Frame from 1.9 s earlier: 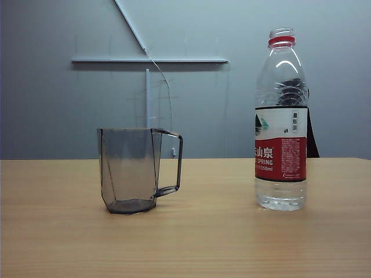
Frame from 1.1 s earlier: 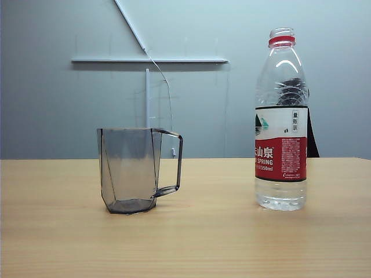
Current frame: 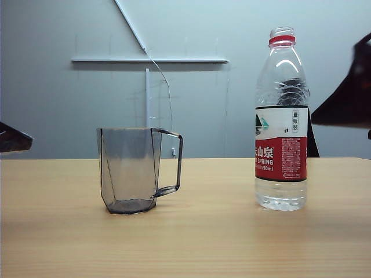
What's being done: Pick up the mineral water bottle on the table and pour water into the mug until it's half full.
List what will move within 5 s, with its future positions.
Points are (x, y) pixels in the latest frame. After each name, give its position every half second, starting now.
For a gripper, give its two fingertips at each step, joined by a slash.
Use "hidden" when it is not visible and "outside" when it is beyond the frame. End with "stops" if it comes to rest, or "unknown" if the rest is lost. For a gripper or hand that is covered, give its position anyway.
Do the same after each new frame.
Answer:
clear water bottle with red label: (281, 122) (281, 122) (279, 122) (276, 121) (277, 121) (266, 116) (220, 104) (213, 110) (219, 110) (218, 106) (216, 101)
robot's left gripper: (29, 144)/(29, 144) (29, 144)/(29, 144) (29, 144)/(29, 144) (29, 144)/(29, 144) (29, 143)/(29, 143) (29, 130)/(29, 130) (7, 111)/(7, 111) (6, 105)/(6, 105) stops
robot's right gripper: (318, 117)/outside (281, 148)/(338, 160) (251, 151)/(303, 160) (251, 138)/(301, 148) (249, 138)/(291, 146) (242, 135)/(274, 138) (207, 128)/(234, 118) (212, 138)/(228, 116) (226, 137)/(232, 107) (227, 129)/(231, 98) (224, 119)/(226, 89)

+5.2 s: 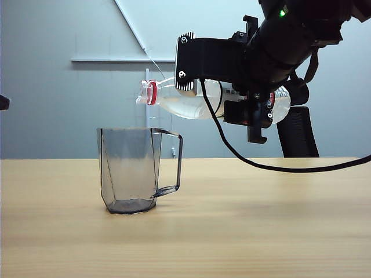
clear water bottle with red label: (215, 100) (219, 100) (221, 100) (222, 100) (223, 100) (223, 100) (224, 102) (224, 104) (219, 100) (239, 106) (267, 116)
robot's right gripper: (227, 119)/(227, 89) (230, 118)/(229, 89) (233, 118)/(231, 88) (234, 117)/(232, 88) (235, 117)/(232, 87) (235, 117)/(233, 87) (234, 116)/(232, 87) (232, 128)/(239, 101) (212, 123)/(236, 110) (251, 130)/(282, 132) (263, 132)/(300, 139)

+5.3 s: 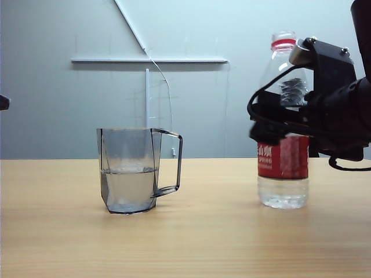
clear water bottle with red label: (283, 122) (289, 121) stops
robot's left gripper: (6, 105)/(6, 105) (6, 105)/(6, 105) (6, 105)/(6, 105) (3, 105)/(3, 105) outside outside outside outside stops
robot's right gripper: (252, 135)/(300, 144) (262, 132)/(313, 143) (272, 128)/(324, 142) (274, 126)/(331, 139) (275, 110)/(335, 126) (277, 102)/(350, 118) (319, 60)/(366, 75) outside outside outside outside

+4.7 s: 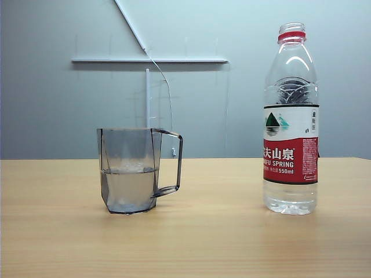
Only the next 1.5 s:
robot's right gripper: outside (360, 5)/(360, 5) outside outside

